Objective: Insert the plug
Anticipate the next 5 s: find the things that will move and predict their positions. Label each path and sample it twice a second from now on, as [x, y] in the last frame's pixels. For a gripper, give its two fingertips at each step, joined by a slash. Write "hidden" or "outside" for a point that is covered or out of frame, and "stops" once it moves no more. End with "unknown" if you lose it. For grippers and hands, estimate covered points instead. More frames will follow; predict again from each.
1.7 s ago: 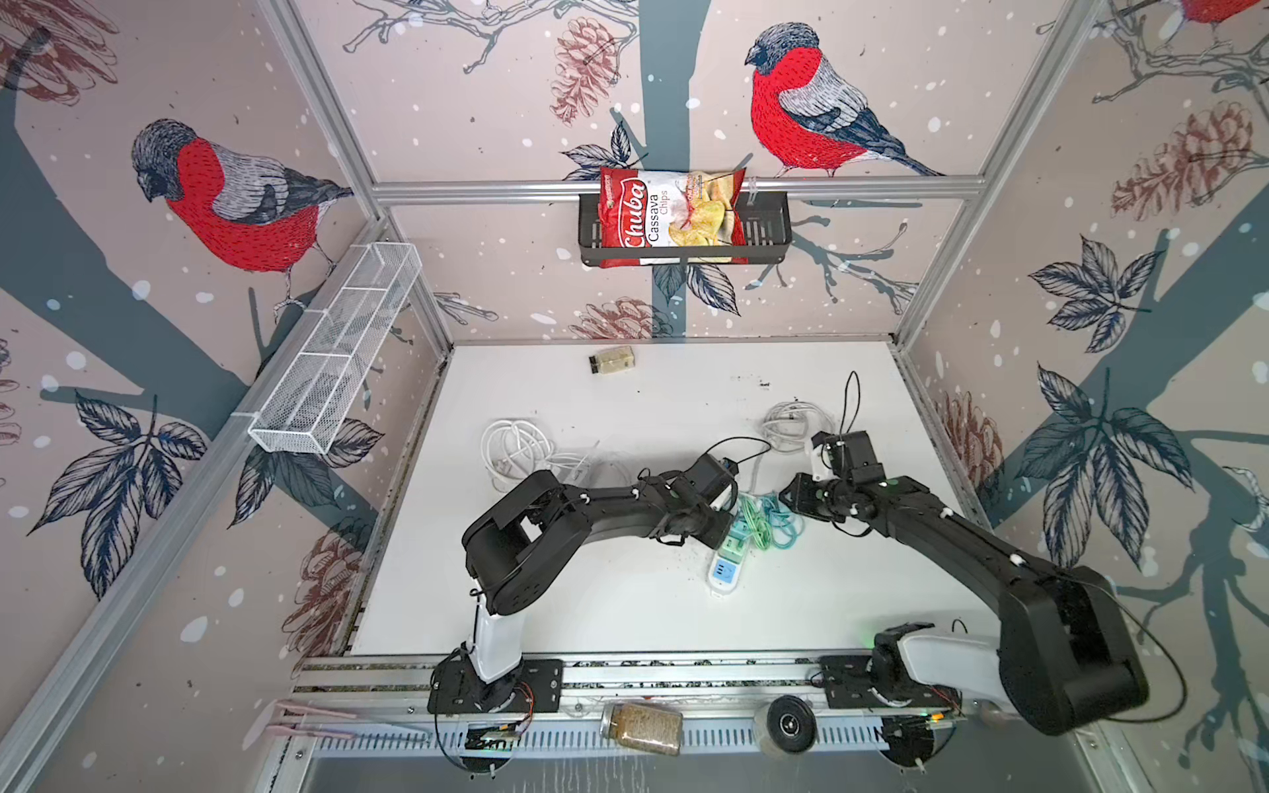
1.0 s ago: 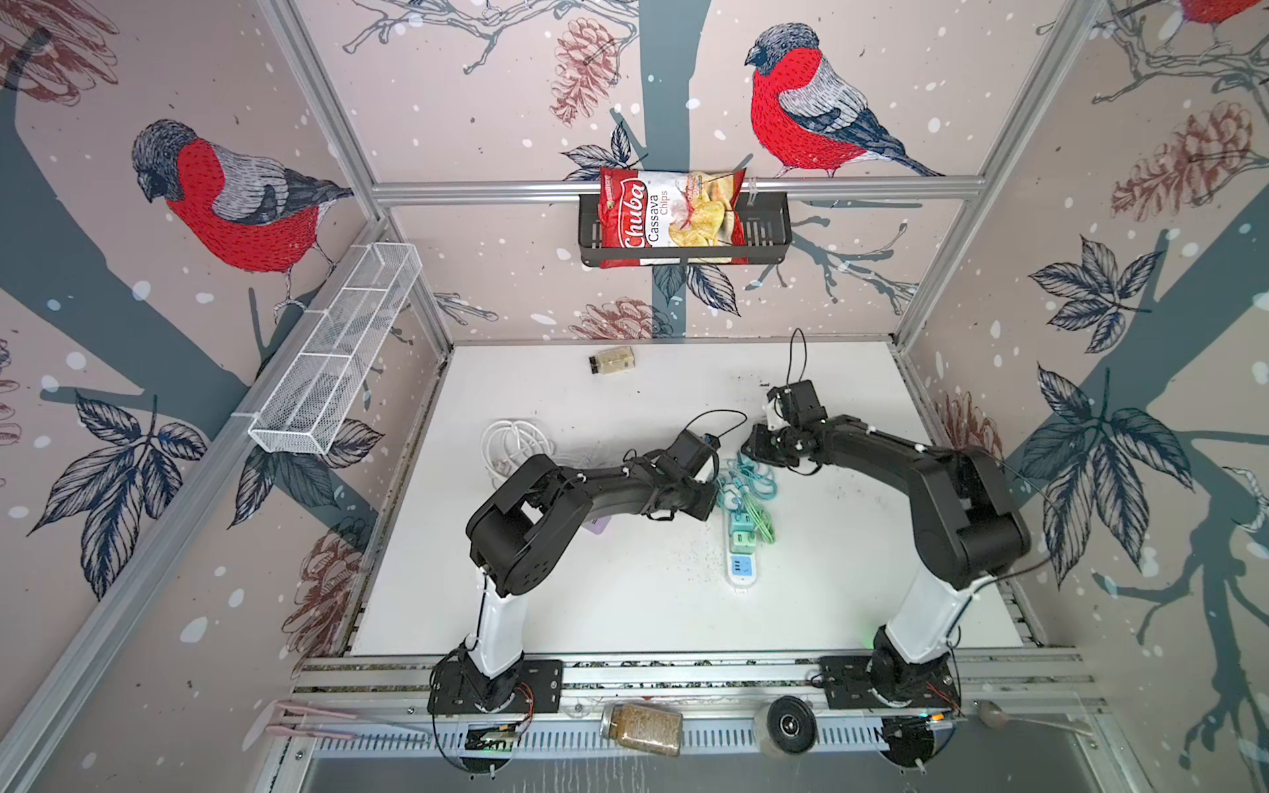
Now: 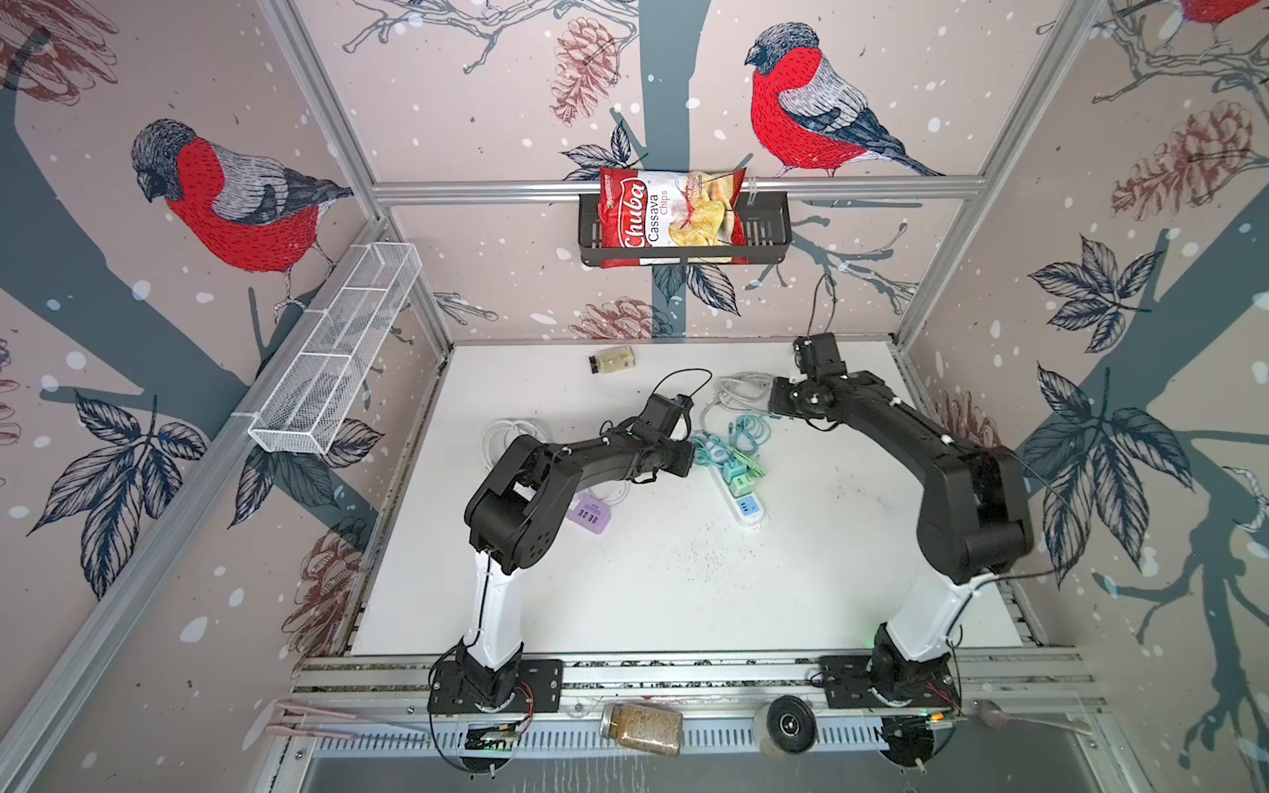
teal plug with coiled cable: [749, 426] [792, 487] [802, 514] [791, 519] stops
robot's right gripper: [770, 400]/[782, 402] [800, 451]/[813, 453] [770, 484]/[781, 484] [744, 492]/[755, 490] [742, 491]/[754, 488] [742, 491]/[754, 488] [737, 490]/[748, 487] stops

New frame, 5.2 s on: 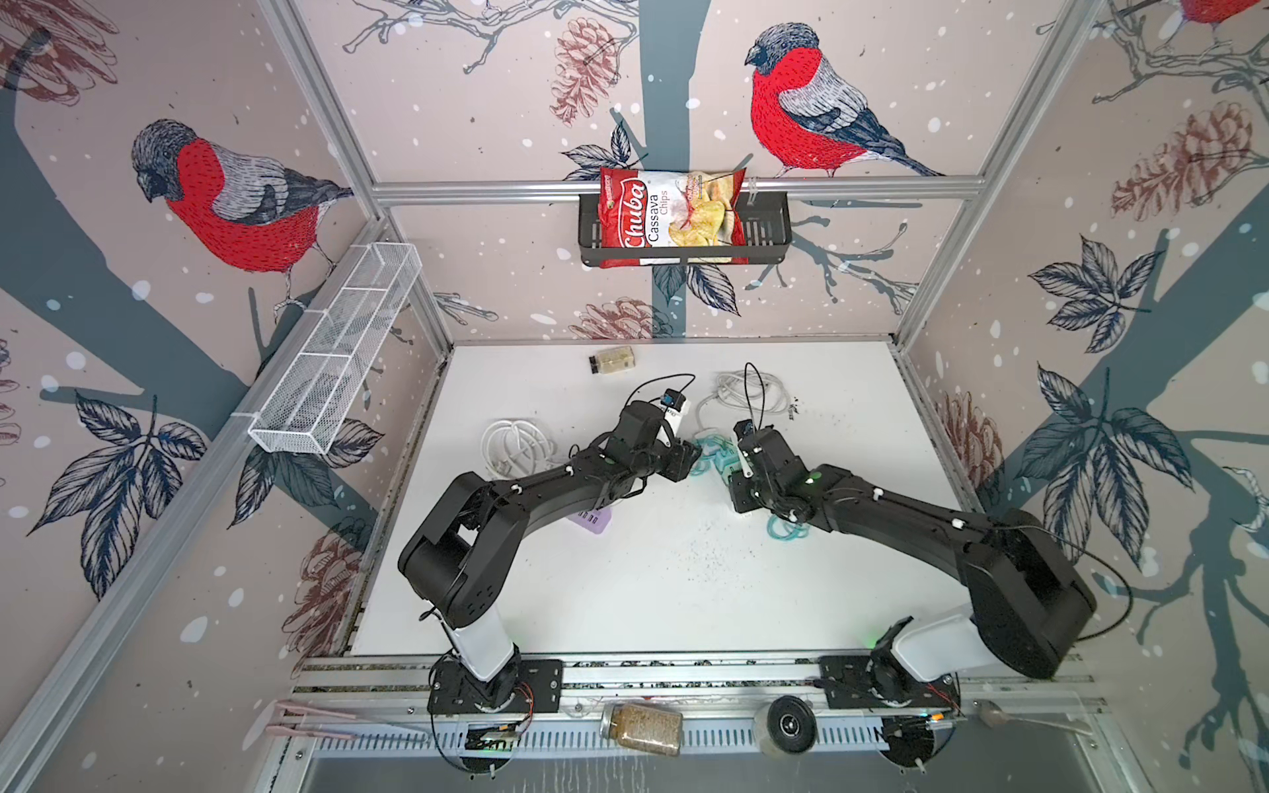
white power strip with green and teal plugs: [732, 480] [732, 480] [732, 480] [731, 479] [730, 478] [730, 476] [720, 463] [709, 446] [698, 432] stops
teal plug with coiled cable: [785, 521] [787, 521] [787, 521] [785, 521] [784, 521] [783, 521] [778, 516] [765, 508] [749, 494] stops
robot's left gripper: [680, 442]/[700, 452] [680, 443]/[700, 452] [680, 443]/[700, 452] [679, 444]/[699, 453] [678, 445]/[698, 454] [677, 447]/[697, 456] [671, 445]/[692, 455] [642, 435]/[668, 445] [632, 431]/[660, 442] [625, 431]/[654, 441] [621, 432]/[650, 442]
robot's right gripper: [733, 485]/[745, 482] [740, 484]/[752, 481] [732, 485]/[744, 481] [733, 483]/[744, 479] [733, 485]/[744, 481] [732, 483]/[744, 479] [721, 478]/[733, 474] [708, 462]/[720, 459] [695, 448]/[707, 445] [687, 440]/[698, 438] [692, 466]/[712, 461]

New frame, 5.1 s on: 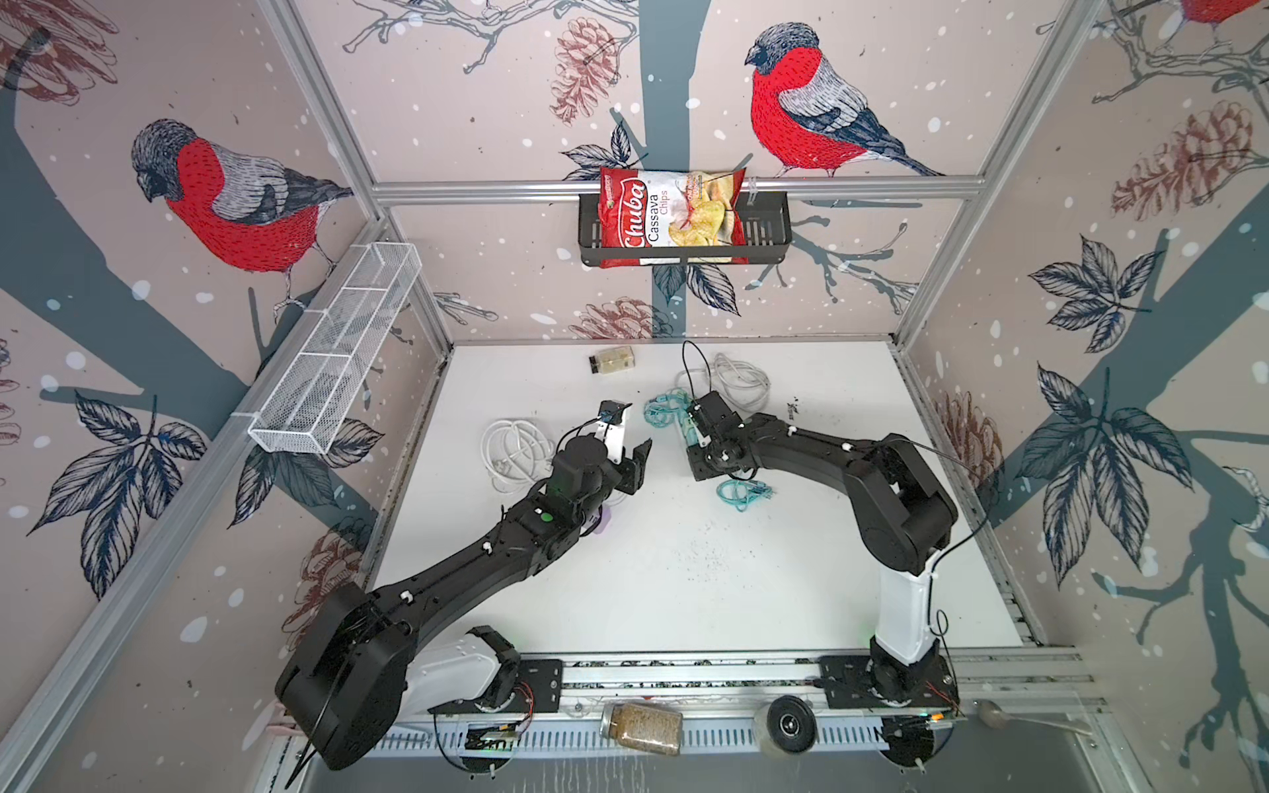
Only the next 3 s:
robot's left gripper: [620, 433]/[649, 443] [618, 434]/[648, 443] [604, 431]/[637, 440] [559, 433]/[603, 433] [462, 461]/[516, 437] [447, 490]/[499, 466] [479, 478]/[529, 468]
robot's right gripper: [693, 468]/[712, 462] [692, 453]/[715, 447] [697, 450]/[717, 445] [707, 449]/[740, 442] [809, 415]/[859, 428] [864, 430]/[917, 452] [879, 438]/[932, 460]

